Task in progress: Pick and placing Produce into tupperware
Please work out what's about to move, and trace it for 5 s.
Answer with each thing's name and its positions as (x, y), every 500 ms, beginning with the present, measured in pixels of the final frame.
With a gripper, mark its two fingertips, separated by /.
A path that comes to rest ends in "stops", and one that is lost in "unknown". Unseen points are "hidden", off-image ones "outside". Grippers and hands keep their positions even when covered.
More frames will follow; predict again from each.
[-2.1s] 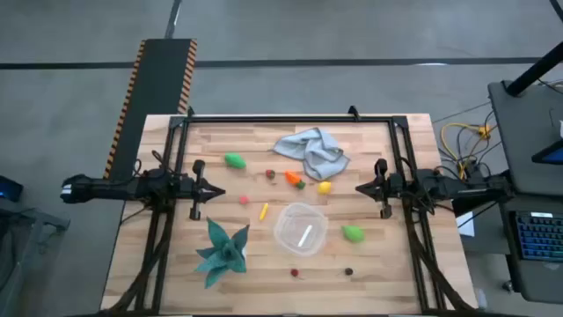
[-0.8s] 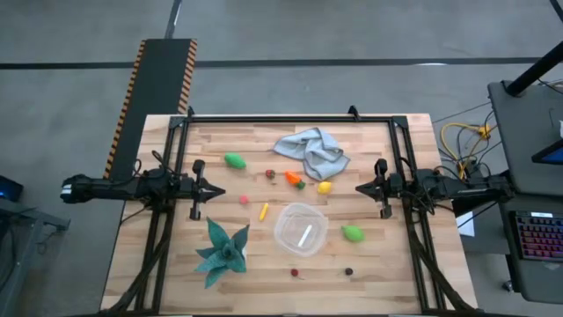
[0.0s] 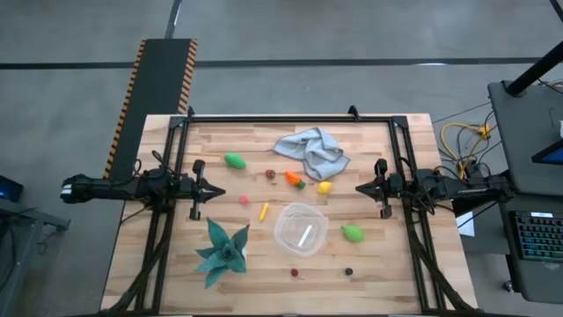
robot's right gripper: (355, 188)/(355, 188) (355, 188)/(355, 188) (355, 188)/(355, 188) (355, 188)/(355, 188) (358, 184)/(358, 184) (373, 193)/(369, 177) (362, 201)/(358, 181) (363, 218)/(365, 202) (363, 247)/(364, 228) (356, 252)/(359, 234) (357, 241)/(365, 220)

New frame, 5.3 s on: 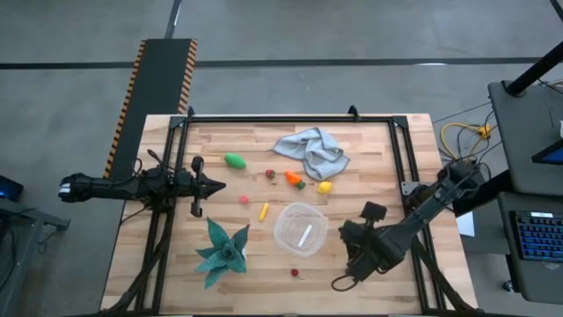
light green lime: hidden (353, 233) (353, 233) (353, 233) hidden hidden hidden (339, 234) (318, 232) hidden hidden
robot's right gripper: (352, 239)/(360, 218) (349, 243)/(354, 223) (349, 239)/(354, 220) (347, 242)/(351, 223) (349, 240)/(353, 224) (349, 238)/(351, 227) (349, 239)/(351, 228) (339, 243)/(340, 232) (316, 237)/(316, 225) (309, 228)/(309, 216) (309, 233)/(310, 216)

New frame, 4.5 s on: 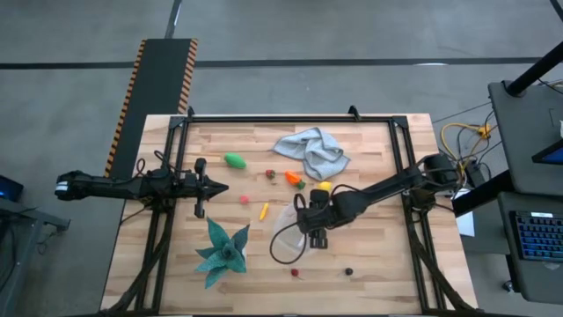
robot's right gripper: (309, 228)/(309, 216) (309, 233)/(310, 216) (312, 229)/(313, 211) (332, 249)/(332, 228) (344, 274)/(341, 255) (341, 280)/(339, 264) (340, 285)/(338, 270) (340, 283)/(338, 269) (342, 280)/(339, 266) (343, 279)/(340, 267) (342, 275)/(341, 272)

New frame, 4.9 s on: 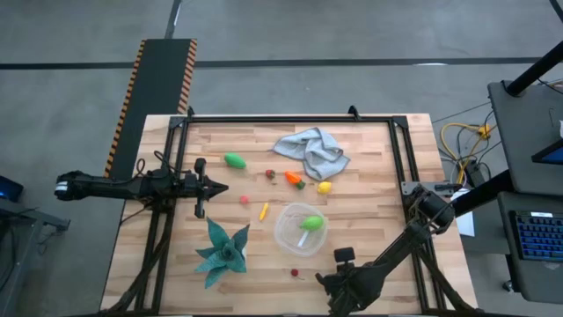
robot's right gripper: (342, 276)/(341, 271) (342, 273)/(342, 273) (332, 260)/(332, 260) (315, 248)/(315, 248) (305, 236)/(305, 236) (308, 238)/(308, 238) (308, 239)/(308, 239) (308, 218)/(307, 209) (318, 192)/(317, 178) (327, 190)/(324, 178) (327, 192)/(322, 179)

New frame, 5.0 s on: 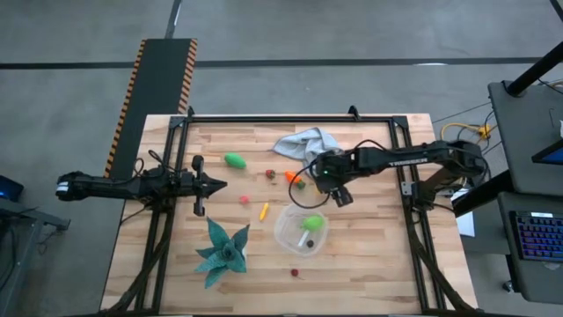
yellow lemon: hidden hidden hidden hidden hidden (301, 209) hidden hidden hidden (282, 230) (282, 230)
robot's right gripper: (327, 192)/(322, 179) (327, 196)/(321, 182) (326, 196)/(320, 184) (326, 194)/(322, 185) (324, 194)/(320, 184) (307, 211)/(302, 201) (298, 219)/(292, 209) (297, 223)/(292, 213) (298, 225)/(292, 211) (282, 202)/(279, 187) (284, 180)/(288, 165)

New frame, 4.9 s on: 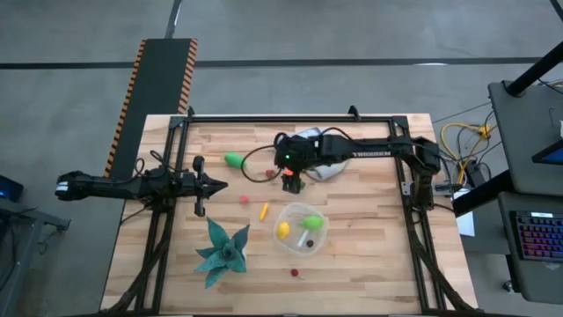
robot's right gripper: (282, 178)/(285, 163) (286, 184)/(290, 168) (289, 182)/(294, 167) (291, 186)/(296, 171) (292, 185)/(296, 172) (294, 183)/(296, 174) (295, 181)/(297, 174) (292, 178)/(293, 171) (288, 178)/(289, 170) (290, 182)/(291, 173) (291, 189)/(292, 180)

